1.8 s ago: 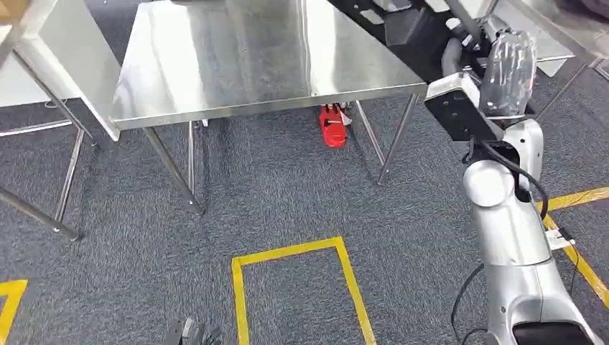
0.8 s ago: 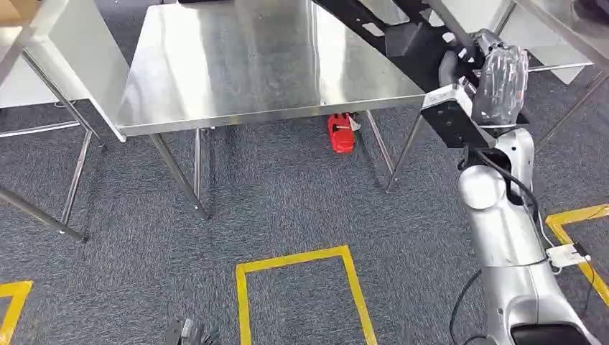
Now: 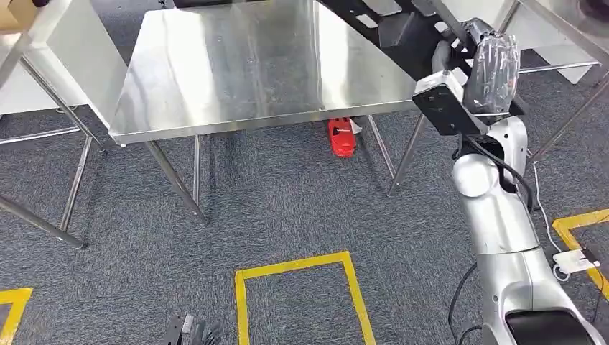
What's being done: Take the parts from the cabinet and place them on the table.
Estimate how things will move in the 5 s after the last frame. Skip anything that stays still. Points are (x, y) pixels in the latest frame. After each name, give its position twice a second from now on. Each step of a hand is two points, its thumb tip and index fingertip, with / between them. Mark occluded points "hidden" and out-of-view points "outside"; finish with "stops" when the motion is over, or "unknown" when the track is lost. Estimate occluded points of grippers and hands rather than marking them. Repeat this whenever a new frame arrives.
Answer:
long black plastic panel: (423, 42) (460, 27) (497, 13) (521, 5) (526, 8) (527, 11) (519, 21) (495, 38) (466, 56) (438, 74) (426, 84)
right robot hand: (443, 44)/(459, 40) outside outside outside (499, 2)/(514, 0) (499, 4)/(515, 1) (494, 13)/(510, 7) (476, 29)/(491, 22) (454, 48)/(468, 39) (433, 67)/(445, 57) (420, 76)/(430, 65)

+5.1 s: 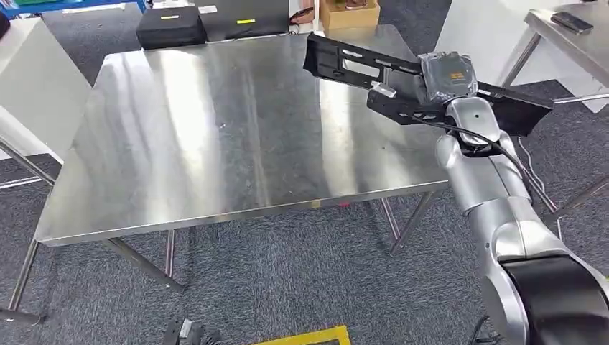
long black plastic panel: (423, 86) (422, 95) (417, 99) (405, 106) (380, 125) (348, 153) (330, 170) (330, 170) (331, 171) (334, 177) (337, 181)
right robot hand: (418, 78)/(427, 67) (415, 86)/(422, 74) (402, 92)/(408, 80) (384, 103)/(388, 91) (358, 127)/(358, 106) (329, 158)/(326, 119) (312, 176)/(308, 127) (312, 176)/(309, 127) (311, 176)/(310, 127) (426, 214)/(415, 161) (502, 245)/(492, 182)

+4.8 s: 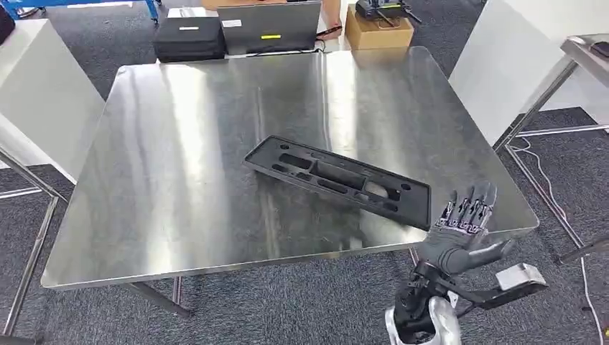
long black plastic panel: (337, 181) (337, 181) (337, 181) (337, 181) (337, 181) (342, 180) (332, 171) (340, 152) (350, 132) (350, 112) (357, 93)
right robot hand: (512, 243)/(493, 186) (486, 248)/(490, 176) (478, 251)/(491, 172) (479, 252)/(492, 172) (482, 268)/(496, 185) (453, 262)/(459, 179) (441, 256)/(446, 176) (440, 253)/(445, 174) (442, 252)/(447, 174) (451, 259)/(455, 182) (457, 262)/(462, 185)

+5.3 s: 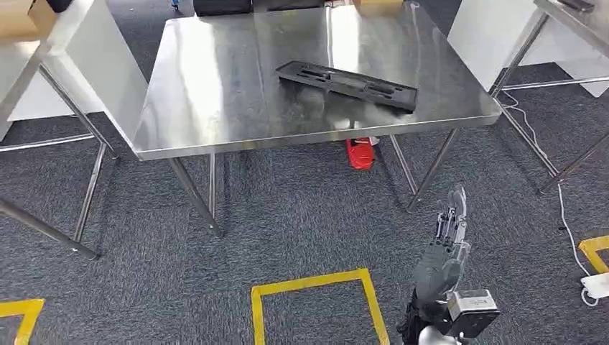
long black plastic panel: (347, 86) (358, 77) (347, 69) (354, 66) (346, 64) (290, 62) (235, 60) (172, 68) (115, 80) (57, 101) (7, 122)
right robot hand: (458, 264)/(462, 187) (460, 268)/(464, 190) (465, 266)/(470, 189) (470, 270)/(475, 195) (473, 274)/(477, 197) (472, 274)/(476, 199) (471, 274)/(476, 201) (407, 277)/(414, 237) outside outside outside
human hand on the left: outside outside outside outside outside outside outside (544, 181)/(539, 192) (504, 160)/(499, 169) (458, 138)/(456, 147) (407, 121)/(404, 129)
human hand on the right: outside outside outside outside outside outside outside outside (604, 203)/(583, 210) (562, 172)/(542, 180) (491, 135)/(476, 144)

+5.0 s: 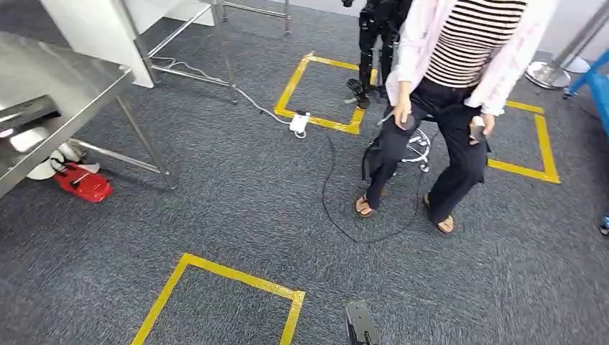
human hand on the left: (403, 120)/(401, 128) (347, 108)/(345, 115) (312, 103)/(310, 110) (262, 105)/(262, 112) (222, 112)/(222, 119) (184, 120)/(184, 127) (136, 136)/(138, 144) (94, 155)/(99, 162) (46, 178)/(54, 185) (19, 177)/(33, 183) (7, 166)/(25, 172)
human hand on the right: (486, 132)/(472, 142) (428, 108)/(418, 118) (386, 97)/(378, 106) (335, 89)/(329, 99) (292, 87)/(287, 98) (252, 87)/(248, 98) (205, 95)/(202, 106) (165, 105)/(163, 117) (122, 118)/(123, 132) (106, 125)/(109, 138) (108, 121)/(111, 132)

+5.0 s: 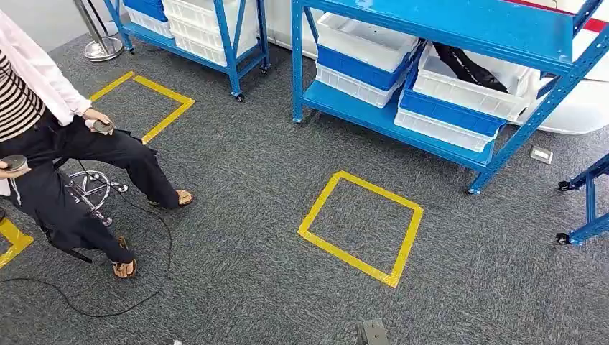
right robot hand: outside outside (360, 327)/(362, 303) (363, 329)/(367, 305) (362, 324)/(365, 300) (365, 326)/(369, 303) (367, 325)/(372, 302) stops
human hand on the left: (7, 166)/(25, 172) (3, 164)/(22, 170) (2, 170)/(18, 176) (2, 176)/(7, 184) outside outside outside outside outside outside outside
human hand on the right: (108, 121)/(111, 132) (110, 118)/(113, 130) (111, 117)/(113, 128) (96, 126)/(98, 137) (68, 141)/(71, 152) (54, 172)/(60, 183) (28, 202)/(37, 214) (26, 213)/(35, 225) (25, 218)/(35, 231) (24, 224)/(34, 236) (23, 228)/(34, 240)

